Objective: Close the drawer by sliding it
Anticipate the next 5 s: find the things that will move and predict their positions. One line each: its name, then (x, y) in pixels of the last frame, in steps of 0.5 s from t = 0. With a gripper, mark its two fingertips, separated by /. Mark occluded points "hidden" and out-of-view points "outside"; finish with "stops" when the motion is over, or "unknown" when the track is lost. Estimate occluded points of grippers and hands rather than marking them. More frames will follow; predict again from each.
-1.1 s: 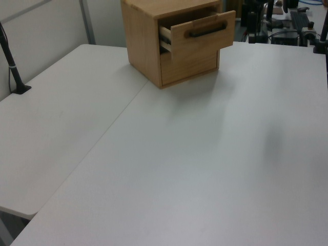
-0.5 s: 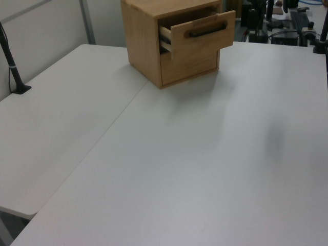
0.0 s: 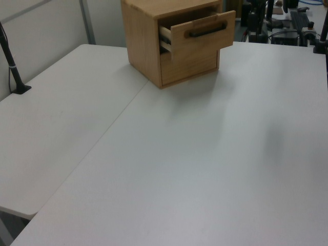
wooden drawer with black handle: (196, 33) (196, 33) (196, 33) (196, 33) (196, 33) (191, 30) (188, 28) stops
gripper: (258, 34)/(254, 42) (251, 43)/(250, 43) (233, 54)/(233, 55) (217, 49)/(217, 49) (208, 46)/(208, 46) (200, 37)/(199, 37) (196, 32)/(195, 32) (195, 32)/(195, 32) (192, 53)/(192, 53) (222, 56)/(222, 56) (242, 54)/(242, 55)

